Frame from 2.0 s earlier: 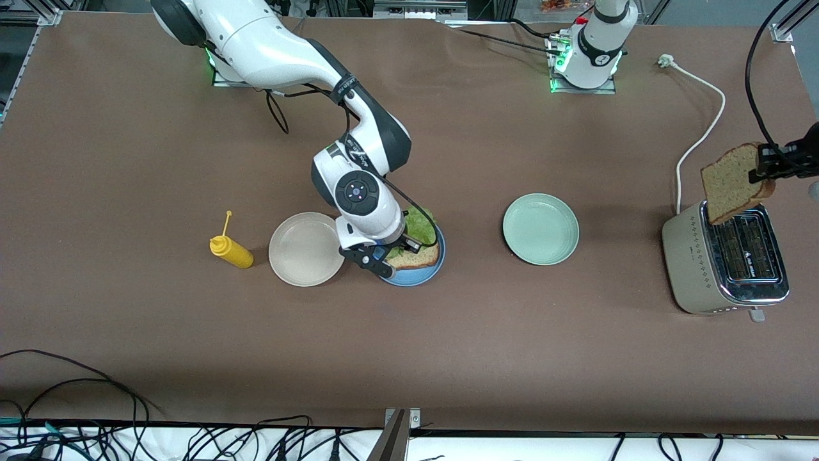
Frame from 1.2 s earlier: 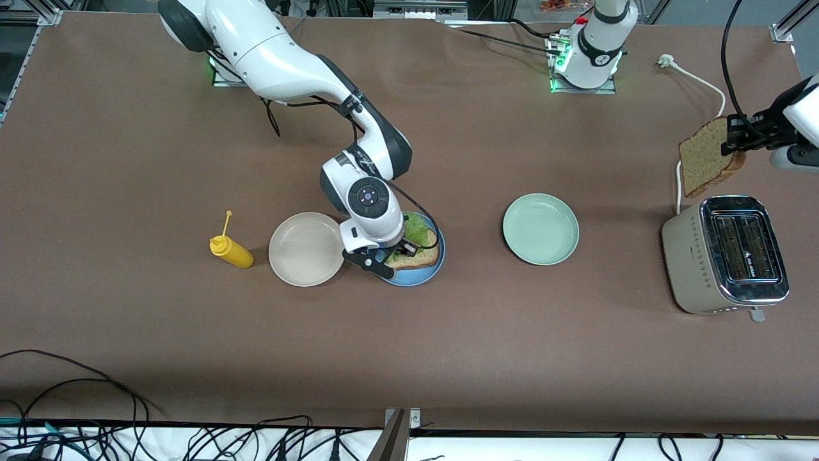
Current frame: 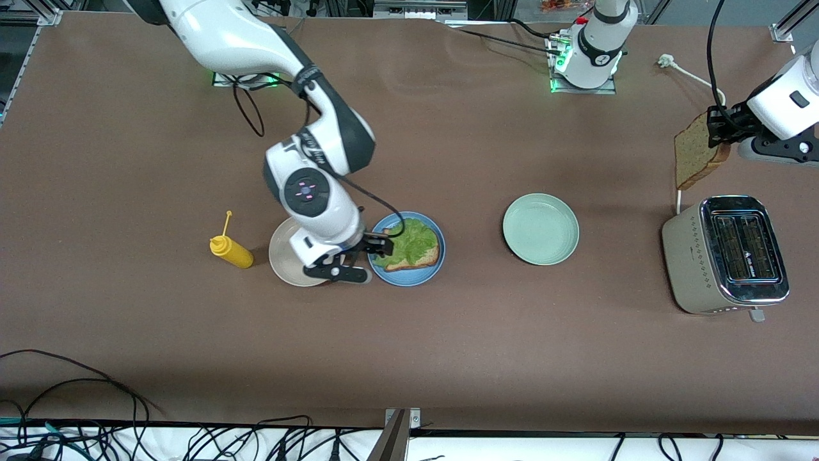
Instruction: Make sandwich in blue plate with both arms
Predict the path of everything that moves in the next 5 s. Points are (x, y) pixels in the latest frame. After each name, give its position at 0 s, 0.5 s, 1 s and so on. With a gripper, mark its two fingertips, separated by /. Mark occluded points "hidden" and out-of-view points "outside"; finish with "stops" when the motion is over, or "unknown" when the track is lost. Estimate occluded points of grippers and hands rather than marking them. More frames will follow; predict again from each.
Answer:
slice of toasted bread: (700, 150) (699, 150) (699, 150) (698, 150) (693, 154) (688, 158) stops
robot's left gripper: (711, 142)/(717, 143) (710, 142)/(716, 143) (709, 142)/(715, 143) (709, 142)/(714, 143) (707, 145)/(713, 145) (698, 152)/(703, 152) stops
robot's right gripper: (343, 250)/(380, 254) (279, 253)/(318, 245) (227, 251)/(263, 229) (187, 250)/(213, 216) (165, 243)/(178, 202) (156, 245)/(160, 205) (175, 251)/(175, 214) (198, 263)/(199, 229) (217, 276)/(219, 242) (234, 284)/(237, 251) (242, 283)/(244, 256)

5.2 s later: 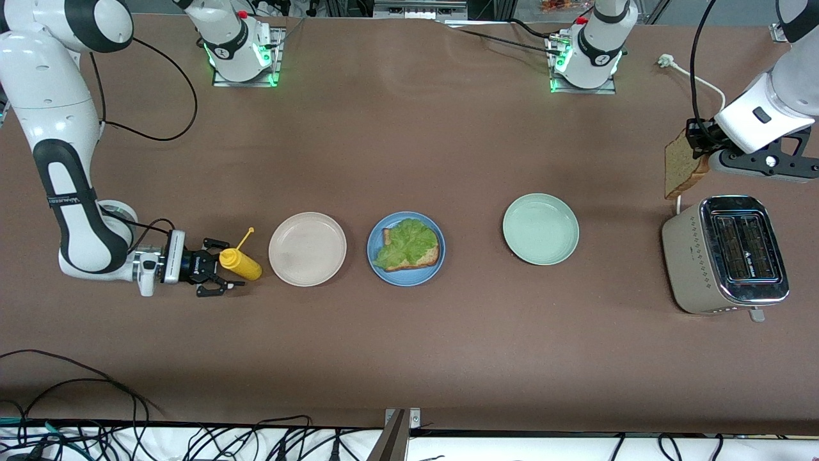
slice of toasted bread: (685, 161) (685, 161) (685, 161) (685, 161) (685, 161) (685, 161) (685, 161) (683, 162) (674, 166) (666, 170) (652, 175)
yellow mustard bottle: (241, 262) (243, 262) (246, 264) (250, 265) (272, 264) (331, 254) (346, 239) (339, 233) (331, 238) (323, 243) (313, 248)
robot's left gripper: (696, 154)/(701, 154) (696, 154)/(701, 154) (696, 154)/(701, 155) (696, 154)/(702, 155) (696, 154)/(702, 155) (696, 154)/(702, 155) (696, 154)/(701, 155) (696, 154)/(701, 155) (696, 156)/(702, 157) (693, 159)/(698, 160) (664, 164)/(669, 164)
robot's right gripper: (244, 282)/(247, 257) (255, 276)/(256, 262) (249, 277)/(250, 264) (230, 269)/(232, 259) (254, 264)/(258, 255) (304, 247)/(308, 239) (309, 235)/(313, 227) (314, 235)/(317, 228) (308, 243)/(311, 236) (297, 246)/(301, 238) (283, 243)/(287, 234)

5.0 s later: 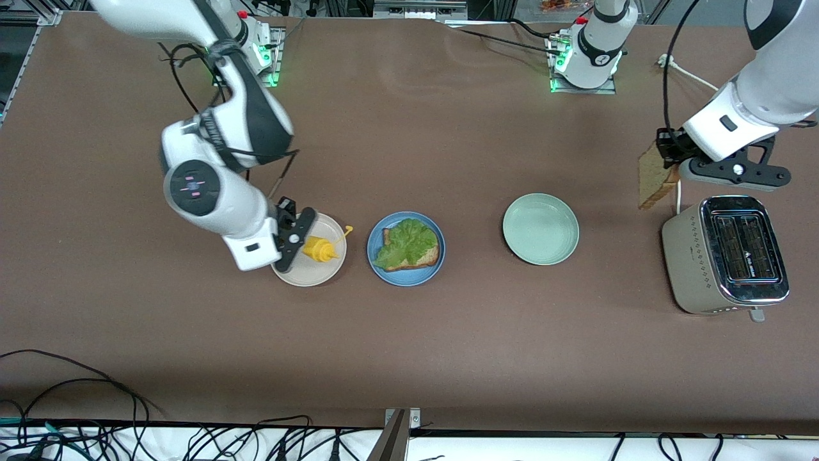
slice of toasted bread: (658, 174) (589, 185) (529, 200) (472, 217) (437, 231) (411, 243) (398, 245) (397, 245) (400, 243) stops
yellow mustard bottle: (316, 248) (270, 240) (243, 237) (224, 236) (226, 241) (237, 248) stops
robot's left gripper: (667, 164)/(673, 164) (600, 176)/(605, 177) (534, 193)/(539, 193) (473, 217)/(476, 217) (438, 230)/(442, 230) (419, 242)/(422, 242) (404, 243)/(408, 242) (402, 243)/(405, 243) (401, 244)/(411, 243) (402, 243)/(434, 242) (422, 230)/(459, 231)
robot's right gripper: (284, 243)/(289, 234) (257, 239)/(260, 229) (220, 235)/(221, 225) (226, 238)/(224, 228) (247, 251)/(246, 242) (249, 256)/(248, 248) (249, 258)/(248, 249) (245, 269)/(243, 240) (220, 271)/(218, 239) (182, 270)/(183, 235) (157, 254)/(169, 217)

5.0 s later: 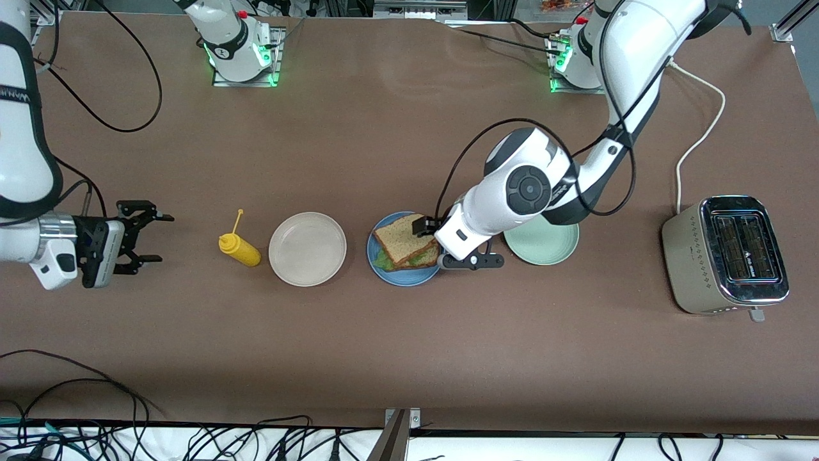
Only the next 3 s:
robot's left gripper: (420, 231)/(456, 232) (462, 229)/(501, 227) (510, 231)/(553, 224) (561, 214)/(608, 210) (613, 194)/(664, 193) (662, 166)/(717, 167) (678, 155)/(732, 157)
robot's right gripper: (159, 256)/(171, 219) (138, 229)/(168, 201) (102, 194)/(144, 178) (74, 151)/(123, 144) (88, 156)/(138, 151) (79, 153)/(131, 149) (74, 153)/(126, 150)

